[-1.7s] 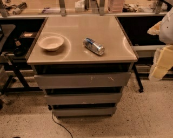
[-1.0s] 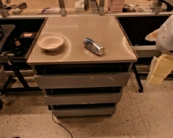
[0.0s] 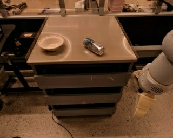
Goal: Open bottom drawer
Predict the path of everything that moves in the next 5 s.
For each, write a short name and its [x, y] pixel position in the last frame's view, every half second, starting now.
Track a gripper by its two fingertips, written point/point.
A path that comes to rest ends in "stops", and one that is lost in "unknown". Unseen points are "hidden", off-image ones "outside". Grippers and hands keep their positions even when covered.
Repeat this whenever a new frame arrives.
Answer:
robot gripper with yellow fingers: [137, 116]/[134, 73] [128, 126]/[128, 85] [120, 136]/[123, 96] [111, 137]/[115, 102] [103, 137]/[107, 108] [96, 137]/[102, 112] [94, 137]/[101, 112] [92, 137]/[103, 112] [91, 137]/[102, 112] [90, 136]/[101, 112] [88, 132]/[100, 109]

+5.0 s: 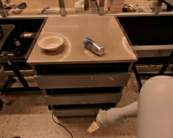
grey drawer: [84, 111] [84, 111] [84, 111] [84, 111] [84, 111] [84, 111] [84, 111] [84, 111] [84, 111] [84, 112] [84, 114]
robot gripper with yellow fingers: [88, 132]/[100, 109] [87, 127]/[99, 106] [87, 125]/[99, 106] [87, 126]/[100, 107] [86, 125]/[99, 108] [85, 124]/[98, 106] [85, 122]/[98, 105] [85, 121]/[96, 104] [84, 123]/[95, 106] [85, 125]/[95, 109] [88, 128]/[98, 113]

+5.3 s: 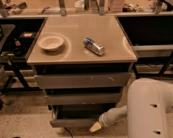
robot gripper with yellow fingers: [91, 131]/[101, 116] [89, 133]/[97, 117] [86, 129]/[95, 113] [87, 129]/[95, 112] [88, 130]/[96, 113] [89, 130]/[96, 117] [91, 127]/[94, 122] [92, 127]/[94, 123] [92, 127]/[94, 123] [92, 127]/[94, 123] [92, 129]/[94, 124]

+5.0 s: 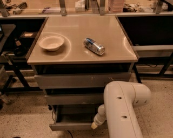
grey drawer: [84, 118] [84, 118] [84, 119] [84, 121] [84, 122] [84, 122] [84, 123] [84, 124] [84, 124] [84, 125] [84, 126]
robot gripper with yellow fingers: [92, 129]/[94, 124] [93, 130]/[94, 125] [93, 132]/[94, 127] [93, 134]/[95, 129] [93, 135]/[95, 131] [93, 136]/[95, 132] [94, 137]/[95, 134] [94, 137]/[95, 135] [94, 137]/[95, 135] [94, 137]/[95, 136] outside

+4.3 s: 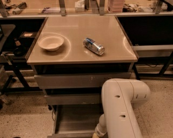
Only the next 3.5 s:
grey drawer: [84, 125] [84, 126] [85, 127] [85, 127] [85, 128] stops

